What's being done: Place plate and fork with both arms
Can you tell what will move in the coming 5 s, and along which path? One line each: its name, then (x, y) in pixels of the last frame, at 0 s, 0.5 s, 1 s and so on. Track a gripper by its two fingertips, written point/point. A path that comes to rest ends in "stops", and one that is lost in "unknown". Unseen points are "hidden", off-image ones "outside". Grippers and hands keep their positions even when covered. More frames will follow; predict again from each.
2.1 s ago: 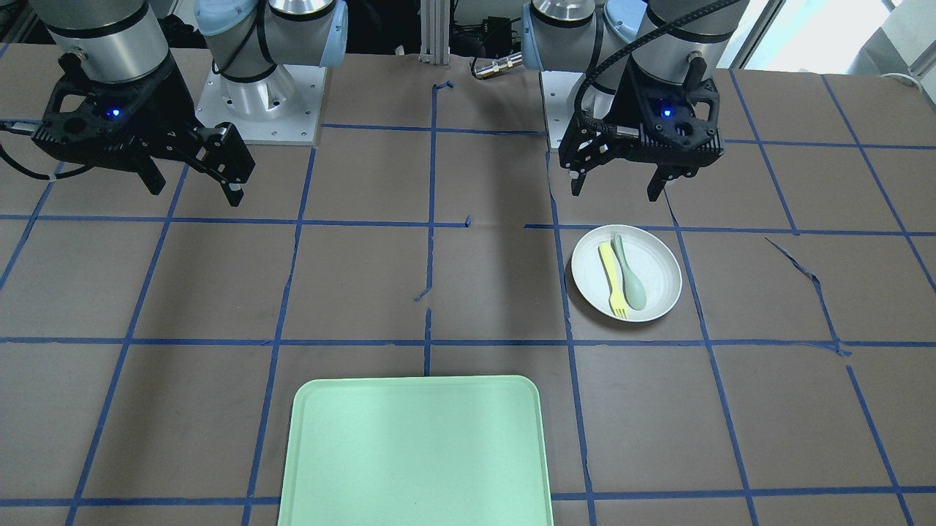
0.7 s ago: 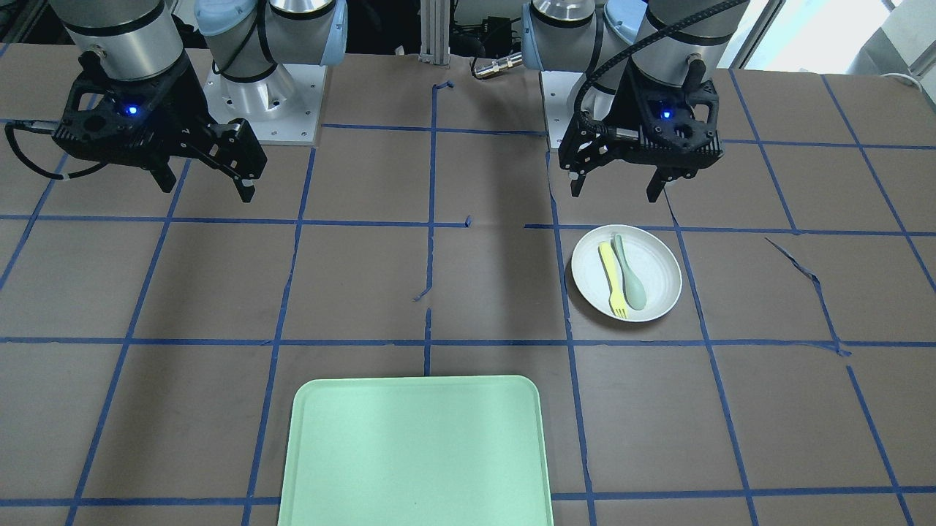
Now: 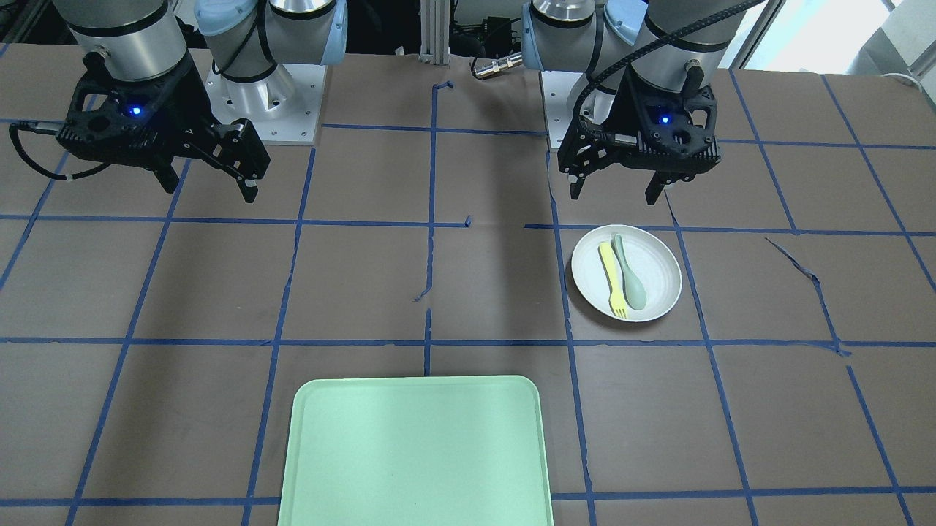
white plate: (626, 273) (626, 273) (627, 273) (628, 273) (629, 273) (591, 313) (530, 378) (473, 437) (442, 460) (427, 472) (427, 472)
yellow fork: (611, 279) (611, 279) (612, 279) (613, 278) (614, 278) (574, 317) (509, 381) (448, 441) (420, 469) (405, 484) (405, 484)
pale green spoon: (630, 273) (630, 273) (631, 273) (631, 272) (632, 272) (592, 312) (526, 379) (466, 441) (438, 467) (424, 481) (424, 481)
robot's left gripper: (644, 202)/(575, 197) (666, 222)/(606, 218) (691, 258)/(650, 256) (686, 269)/(654, 268) (677, 274)/(671, 274) (660, 289)/(657, 289) (617, 330)/(615, 329) (537, 442)/(535, 442) (498, 481)/(495, 481) (538, 456)/(504, 456) (625, 360)/(560, 358)

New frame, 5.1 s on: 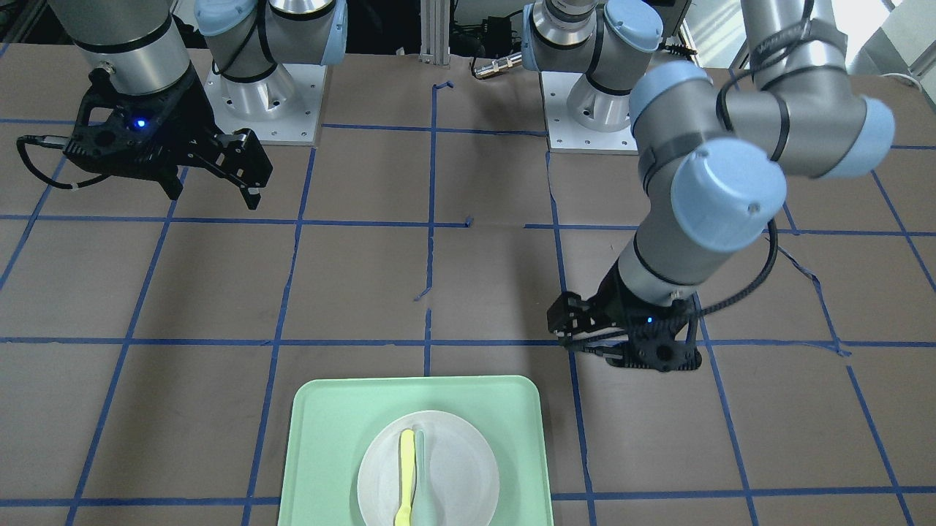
yellow fork: (405, 484) (405, 484) (405, 484) (405, 484) (405, 484) (405, 484) (405, 484) (405, 484) (405, 484) (397, 483) (361, 480)
robot's left gripper: (626, 341)/(562, 338) (623, 251)/(559, 248) stops
robot's right gripper: (253, 204)/(181, 195) (253, 207)/(182, 197) (312, 288)/(242, 281) (366, 417)/(298, 413) (386, 447)/(340, 448) (403, 457)/(367, 459) (414, 472)/(380, 474) (413, 473)/(384, 475) (417, 472)/(391, 473) (408, 473)/(396, 473) (354, 478)/(341, 478)

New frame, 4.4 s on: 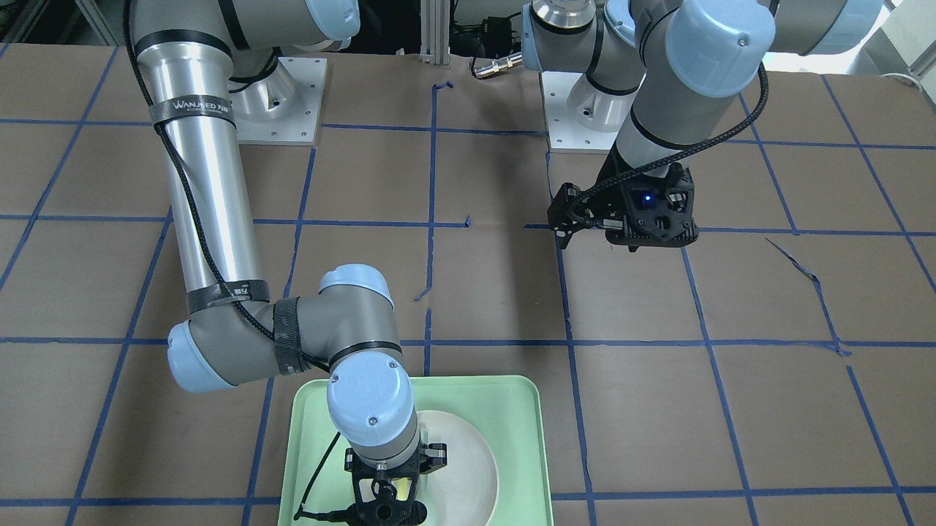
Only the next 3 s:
yellow fork: (405, 484) (369, 481) (334, 477) (327, 472) stops
robot's right gripper: (409, 473)/(398, 473) (368, 479)/(355, 480) (343, 458)/(331, 459) (333, 450)/(314, 452) (282, 357)/(212, 362) (258, 230)/(182, 231) (257, 205)/(181, 205)

